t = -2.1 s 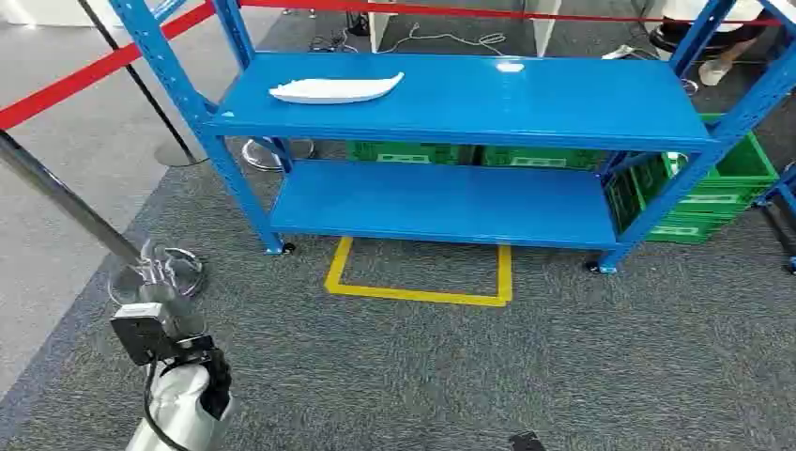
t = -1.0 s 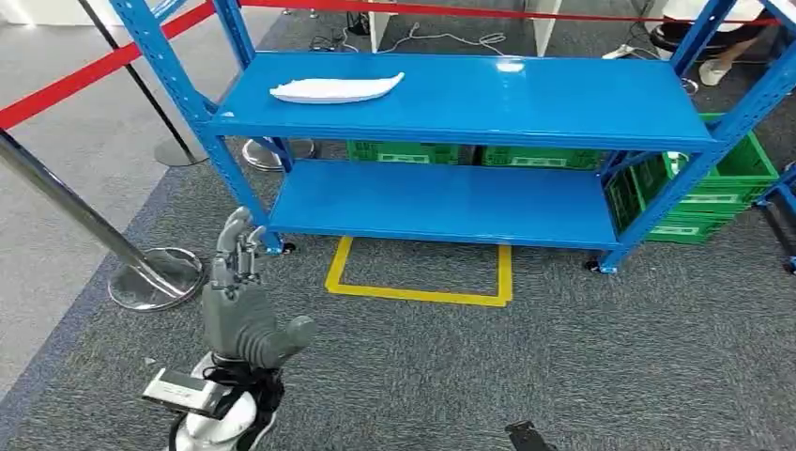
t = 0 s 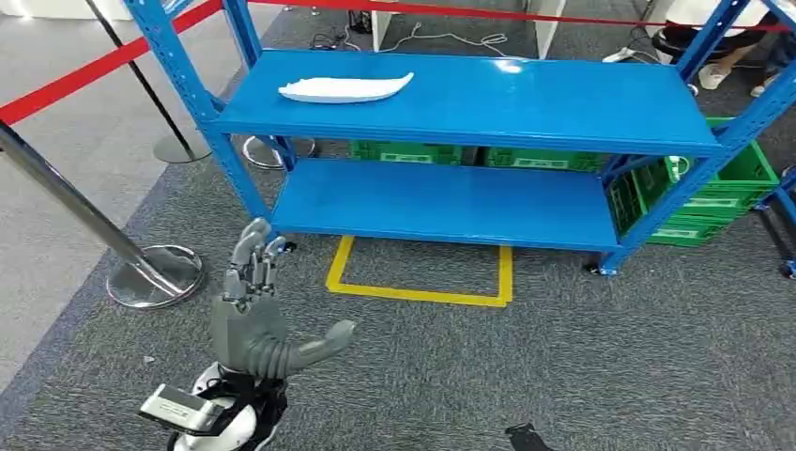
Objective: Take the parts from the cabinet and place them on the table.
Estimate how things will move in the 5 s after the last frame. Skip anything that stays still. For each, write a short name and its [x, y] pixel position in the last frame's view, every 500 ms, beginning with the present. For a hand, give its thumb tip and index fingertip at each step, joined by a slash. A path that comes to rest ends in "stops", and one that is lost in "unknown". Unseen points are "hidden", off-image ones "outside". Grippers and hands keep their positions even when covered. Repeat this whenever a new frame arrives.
white curved plastic part: [346, 90] [344, 89] [341, 89] [344, 88] [362, 86] [354, 89] [358, 96] [372, 107] [379, 112] [357, 119] [349, 124]
left robot hand: [352, 325]/[261, 221] [351, 325]/[262, 220] [349, 324]/[262, 220] [343, 326]/[262, 219] [314, 339]/[263, 217] [254, 349]/[267, 221] [220, 348]/[263, 222] [214, 342]/[255, 221] [213, 342]/[251, 221] [218, 347]/[263, 223] [216, 348]/[264, 223]

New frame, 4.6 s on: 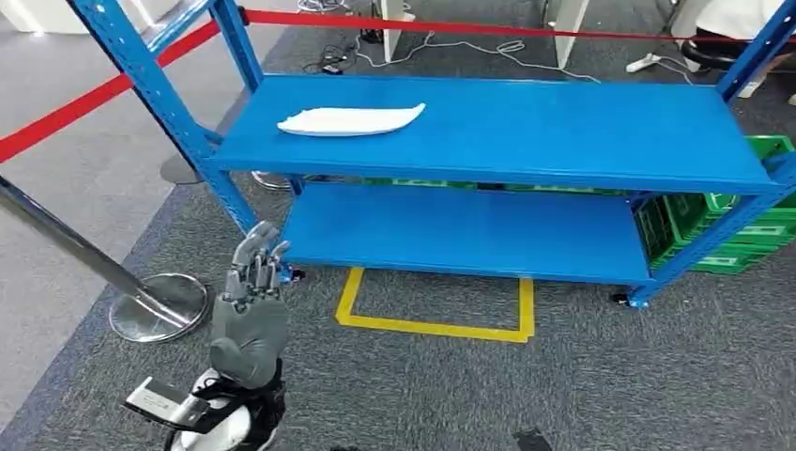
white curved plastic part: [351, 121] [349, 124] [348, 128] [362, 131] [353, 135] [363, 140] [346, 147] [361, 150] [354, 163] [338, 179] [322, 194]
left robot hand: [219, 349]/[266, 223] [215, 348]/[263, 223] [211, 347]/[260, 223] [200, 341]/[248, 221] [193, 339]/[246, 221] [185, 338]/[239, 220] [175, 337]/[228, 220] [176, 335]/[228, 220] [173, 335]/[224, 219] [169, 336]/[217, 219] [165, 336]/[210, 219]

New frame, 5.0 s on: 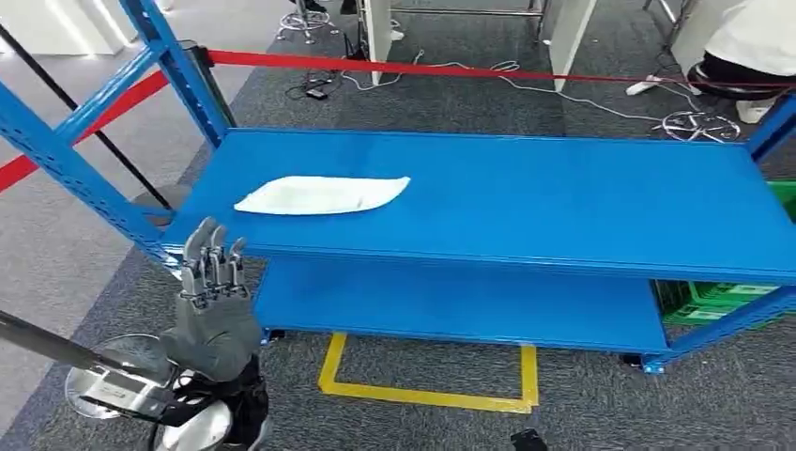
white curved plastic part: [322, 194] [343, 199] stops
left robot hand: [165, 336]/[210, 219] [163, 334]/[208, 218] [161, 334]/[205, 219] [163, 333]/[206, 220] [170, 331]/[214, 219] [187, 329]/[218, 220] [282, 303]/[258, 209] [307, 276]/[306, 200] [279, 253]/[317, 193] [272, 233]/[313, 185] [275, 238]/[312, 186]

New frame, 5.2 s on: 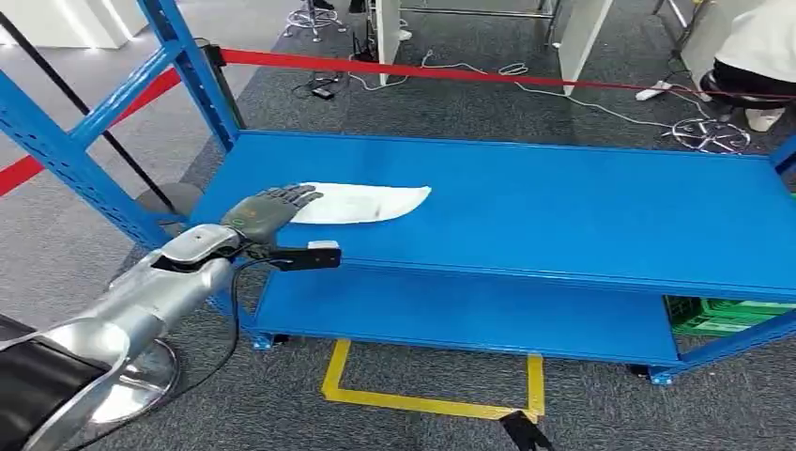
white curved plastic part: [341, 204] [341, 204] [341, 204] [327, 196] [325, 196] [325, 196] [324, 193] [326, 168] [332, 116] [345, 99] [415, 114]
left robot hand: [282, 245]/[321, 194] [276, 245]/[308, 197] [276, 244]/[294, 211] [281, 227]/[286, 207] [280, 227]/[286, 207] [280, 227]/[286, 207] [279, 225]/[286, 205] [287, 210]/[284, 190] [308, 180]/[282, 159] [327, 178]/[294, 156] [380, 224]/[346, 197]

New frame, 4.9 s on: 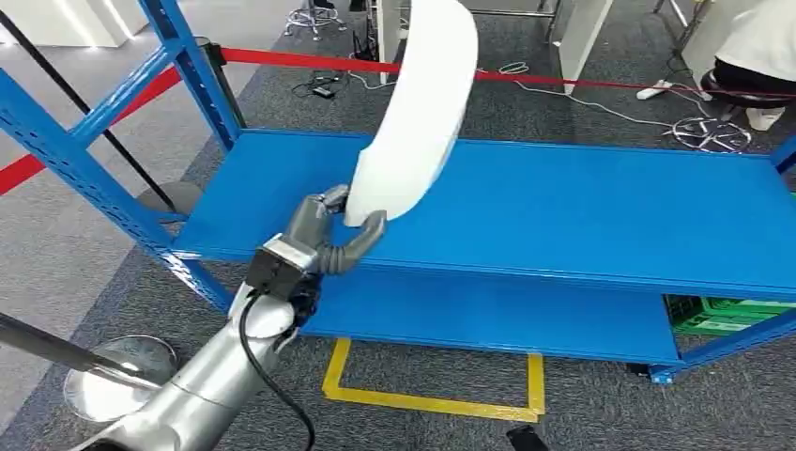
white curved plastic part: [417, 108] [406, 137] [366, 146] [369, 162] [343, 157] [306, 146] [278, 140] [260, 137] [281, 141] [309, 148] [345, 162]
left robot hand: [379, 216]/[346, 189] [381, 258]/[345, 230] [363, 283]/[318, 255] [357, 307]/[306, 277] [344, 309]/[286, 282] [328, 305]/[262, 282] [316, 301]/[247, 282] [313, 301]/[244, 282] [323, 307]/[252, 284] [333, 312]/[265, 286] [346, 317]/[286, 287]

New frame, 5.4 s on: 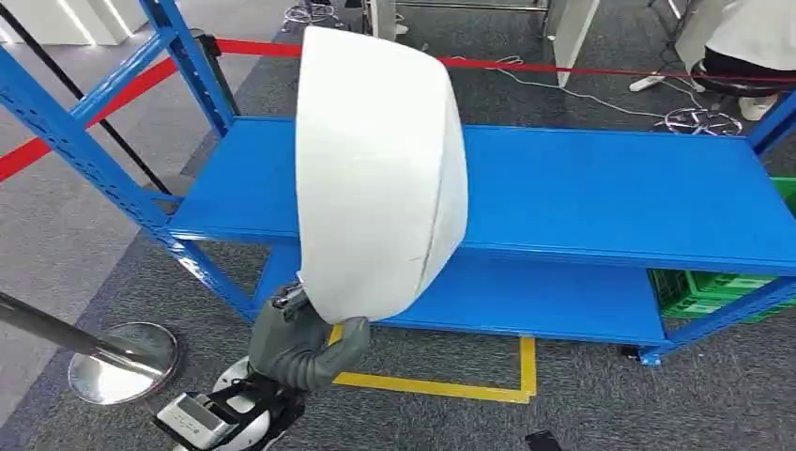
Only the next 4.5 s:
white curved plastic part: [377, 174] [371, 173] [377, 178] [357, 176] [349, 170] [341, 166] [331, 165] [298, 164] [267, 161] [242, 158]
left robot hand: [358, 321]/[305, 288] [356, 316]/[303, 284] [357, 319]/[305, 289] [350, 314]/[296, 288] [345, 311]/[291, 286] [341, 309]/[286, 286] [335, 311]/[279, 287] [321, 308]/[262, 288] [307, 304]/[246, 287] [295, 300]/[233, 286]

